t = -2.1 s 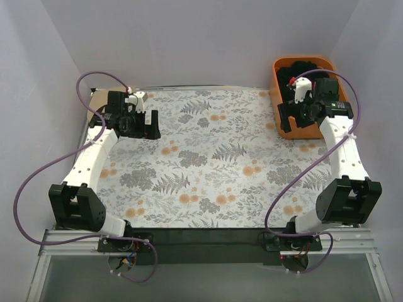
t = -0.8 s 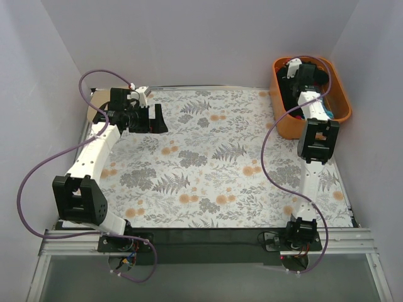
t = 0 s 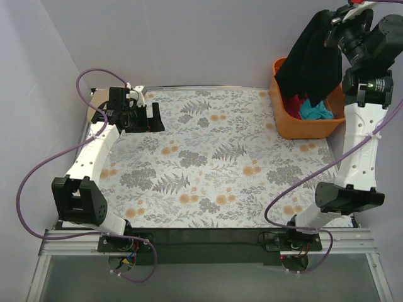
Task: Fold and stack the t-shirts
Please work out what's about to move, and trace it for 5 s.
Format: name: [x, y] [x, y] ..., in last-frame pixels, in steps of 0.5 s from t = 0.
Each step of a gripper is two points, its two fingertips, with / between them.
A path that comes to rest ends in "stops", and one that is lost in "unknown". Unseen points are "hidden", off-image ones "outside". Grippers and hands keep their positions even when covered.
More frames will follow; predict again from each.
black t-shirt: [310, 63] [272, 69] [233, 79] [214, 134] [210, 150] [210, 150] [208, 141] [210, 123] [204, 133] [194, 153] [193, 157]
robot's left gripper: [143, 129]/[164, 128] [135, 125]/[156, 123] [130, 125]/[151, 121] [131, 127]/[151, 124] [164, 136]/[178, 141] [187, 162]/[197, 168] [196, 160]/[197, 161] [172, 86]/[174, 87] [163, 124]/[164, 125] [159, 134]/[165, 133] [197, 134]/[203, 139]
robot's right gripper: [321, 13]/[323, 13] outside [250, 12]/[252, 10] [206, 120]/[218, 103] [232, 140]/[248, 123] [232, 158]/[243, 151] [230, 149]/[231, 149] [246, 86]/[247, 85] [248, 122]/[249, 121] [223, 132]/[233, 126] [242, 153]/[252, 145]

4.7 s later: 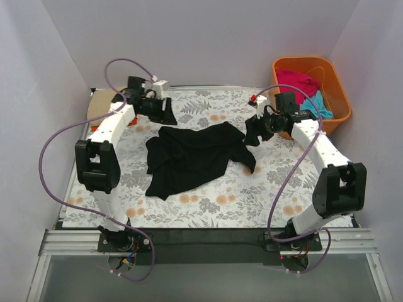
black t-shirt: [193, 157] [192, 156] [191, 152] [188, 152] [183, 156] [182, 156] [182, 156] [181, 156] [179, 153] [174, 141] [166, 129]
robot's left gripper: [170, 122]/[177, 124] [197, 142]/[204, 150] [191, 137]/[192, 138] [156, 113]/[161, 113] [164, 126]/[170, 137] [173, 136]/[174, 155] [178, 145]/[177, 157] [182, 139]/[183, 148] [179, 142]/[179, 143] [167, 90]/[169, 91] [152, 74]/[154, 74]
robot's right gripper: [243, 143]/[253, 135] [240, 162]/[250, 155] [247, 159]/[247, 158] [223, 130]/[223, 129] [200, 135]/[200, 135] [191, 138]/[191, 137] [190, 145]/[190, 144] [185, 150]/[185, 149] [182, 139]/[182, 138] [192, 114]/[201, 103] [187, 169]/[195, 159]

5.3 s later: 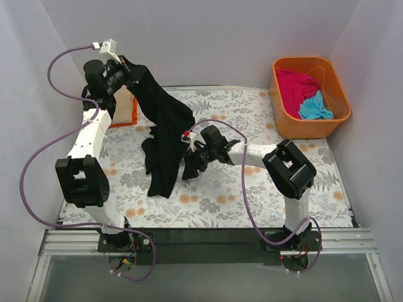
black t-shirt: [164, 127] [160, 125] [157, 123] [156, 123] [157, 123] [168, 125] [186, 124] [195, 110] [204, 56] [199, 119] [199, 151]
robot's left gripper: [144, 67]/[146, 67] [140, 67]/[141, 67] [136, 62]/[137, 62] [135, 62]/[136, 62] [123, 65]/[124, 65] [111, 80]/[112, 80] [100, 74]/[102, 74] [123, 52]/[124, 52] outside [128, 137]/[130, 138] [129, 183]/[139, 195]
robot's right gripper: [182, 178]/[187, 172] [171, 183]/[175, 179] [169, 182]/[173, 177] [164, 180]/[165, 179] [192, 181]/[192, 180] [250, 133]/[251, 131] [275, 96]/[277, 94] [268, 53]/[270, 52] outside [270, 128]/[271, 127] [265, 191]/[268, 168]

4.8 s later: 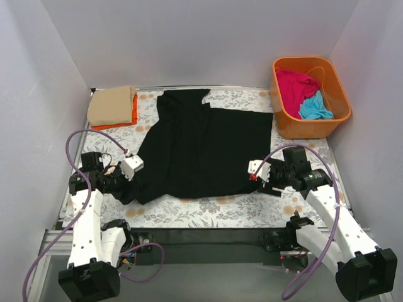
black t-shirt: [200, 149] [197, 153] [196, 154] [193, 155] [193, 155] [193, 155] [193, 155] [193, 157] [192, 157] [194, 159] [194, 160]
robot's left gripper: [130, 185]/[138, 195] [139, 149]/[143, 152] [137, 168]/[140, 170] [129, 177]/[132, 178] [129, 178]/[132, 179] [129, 178]/[132, 179] [129, 182]/[132, 183] [124, 204]/[128, 207] [135, 159]/[140, 161] [131, 194]/[134, 196] [138, 150]/[143, 152]
robot's right gripper: [265, 187]/[267, 169] [253, 164]/[256, 153] [254, 178]/[258, 170] [263, 173]/[266, 167] [266, 194]/[268, 191] [262, 193]/[263, 190] [270, 203]/[271, 200] [268, 187]/[270, 180] [251, 169]/[254, 164] [258, 174]/[261, 169] [257, 168]/[260, 162]

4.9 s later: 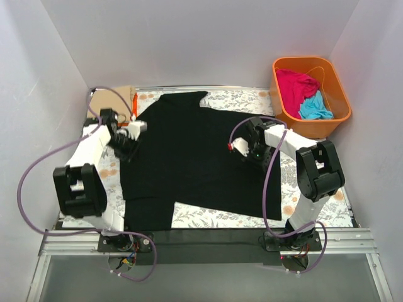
black t-shirt: [194, 160] [194, 160] [195, 163] [195, 164] [195, 164] [195, 164] [198, 167] [200, 170] stops
robot's left gripper: [135, 165]/[139, 167] [143, 162]/[147, 164] [139, 171]/[145, 173] [150, 89]/[163, 90] [154, 102]/[167, 102] [165, 103]/[167, 103] [169, 110]/[170, 111] [165, 149]/[167, 160] [160, 127]/[165, 128] [165, 130]/[171, 130] [175, 134]/[176, 134]
robot's right gripper: [259, 175]/[262, 170] [259, 160]/[262, 155] [258, 158]/[262, 153] [250, 110]/[257, 103] [252, 120]/[261, 112] [250, 121]/[259, 113] [245, 116]/[255, 107] [243, 127]/[251, 119] [243, 128]/[250, 121] stops

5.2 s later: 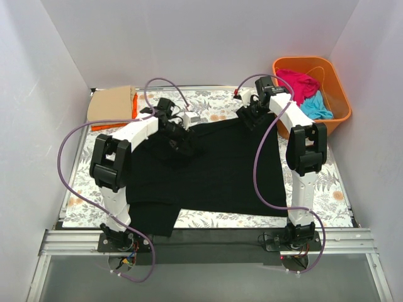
black t-shirt: [200, 171] [200, 171] [200, 171] [200, 171] [200, 171] [200, 170] [199, 168] [197, 163] stops
robot's left gripper: [188, 150]/[192, 155] [181, 144]/[185, 149] [183, 171]/[187, 177] [182, 170]/[189, 178] [180, 167]/[183, 170] [178, 155]/[179, 156] [162, 120]/[164, 121] [143, 84]/[144, 85] [145, 83]/[147, 84] [146, 86]/[148, 87] [147, 93]/[149, 94]
robot's right gripper: [244, 132]/[252, 125] [248, 134]/[255, 127] [252, 133]/[260, 126] [253, 133]/[260, 126] [253, 133]/[261, 126] [257, 123]/[266, 114] [261, 119]/[268, 110] [263, 118]/[269, 109] [262, 115]/[267, 107] [257, 117]/[264, 110] [256, 118]/[257, 117]

